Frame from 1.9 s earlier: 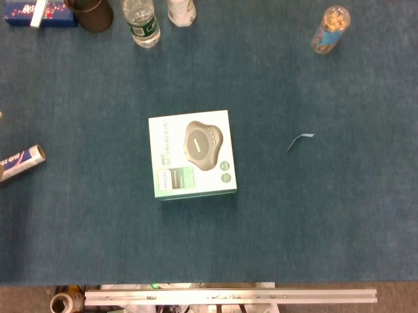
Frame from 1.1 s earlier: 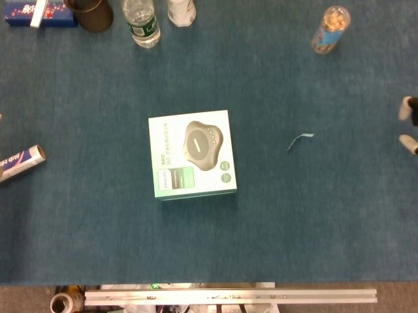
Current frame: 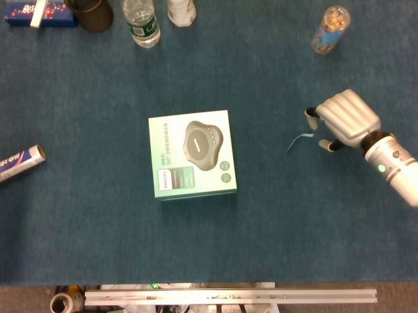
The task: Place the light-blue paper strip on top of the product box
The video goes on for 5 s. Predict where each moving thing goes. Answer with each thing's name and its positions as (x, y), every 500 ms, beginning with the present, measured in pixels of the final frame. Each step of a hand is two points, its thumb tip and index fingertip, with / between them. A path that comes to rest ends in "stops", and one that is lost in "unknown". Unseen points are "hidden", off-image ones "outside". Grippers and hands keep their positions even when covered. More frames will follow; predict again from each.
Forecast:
light-blue paper strip: (300, 139) (300, 139) (300, 139) (296, 135) (284, 126) (258, 131) (227, 145) (210, 152) (206, 148) (206, 145) (206, 145)
right robot hand: (320, 142)/(314, 128) (310, 140)/(305, 130) (301, 140)/(298, 133) (293, 134)/(293, 133) (283, 126)/(283, 124) (257, 131)/(257, 129) (226, 146)/(225, 143) (209, 153)/(207, 150) (204, 154)/(195, 142) (207, 146)/(192, 124) (218, 142)/(200, 118)

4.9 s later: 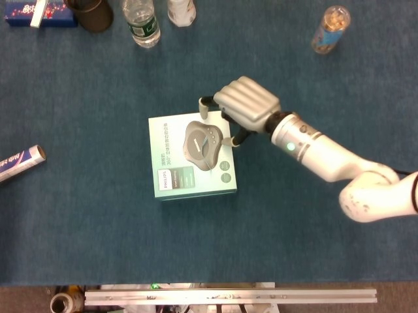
light-blue paper strip: (206, 145) (206, 145) (202, 149) (199, 152) (197, 150) stops
right robot hand: (222, 142)/(204, 118) (200, 142)/(182, 117) (192, 144)/(173, 121) (185, 147)/(165, 124) (181, 150)/(162, 126) (188, 140)/(166, 114) (244, 95)/(228, 77) (327, 64)/(312, 57) (380, 61)/(361, 59) (391, 66)/(372, 65) (397, 68)/(378, 67)
left robot hand: outside outside outside outside outside outside (29, 163)/(46, 115) (64, 166)/(88, 130) (116, 167)/(148, 146) (147, 165)/(179, 148) (157, 167)/(188, 151)

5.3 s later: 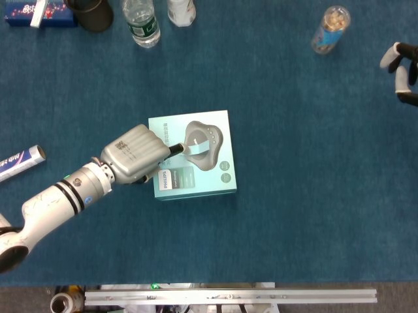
right robot hand: (401, 68)/(381, 67) (404, 68)/(383, 67) (404, 68)/(384, 68) (407, 68)/(387, 67) (411, 68)/(391, 67) (415, 69)/(396, 67) (417, 69)/(398, 67) stops
left robot hand: (159, 168)/(189, 152) (155, 170)/(185, 152) (152, 171)/(182, 153) (152, 166)/(181, 148) (159, 166)/(188, 148) (170, 167)/(199, 149) (171, 167)/(201, 149) (165, 165)/(195, 146) (161, 166)/(190, 147) (157, 167)/(187, 148) (155, 171)/(185, 152)

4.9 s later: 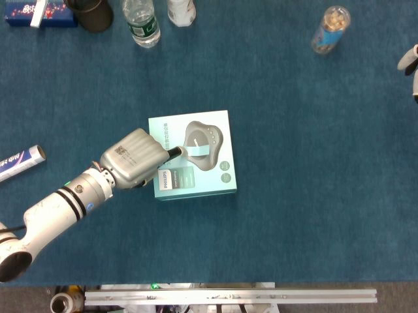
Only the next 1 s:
left robot hand: (157, 172)/(186, 154) (150, 164)/(180, 143) (87, 138)/(108, 87)

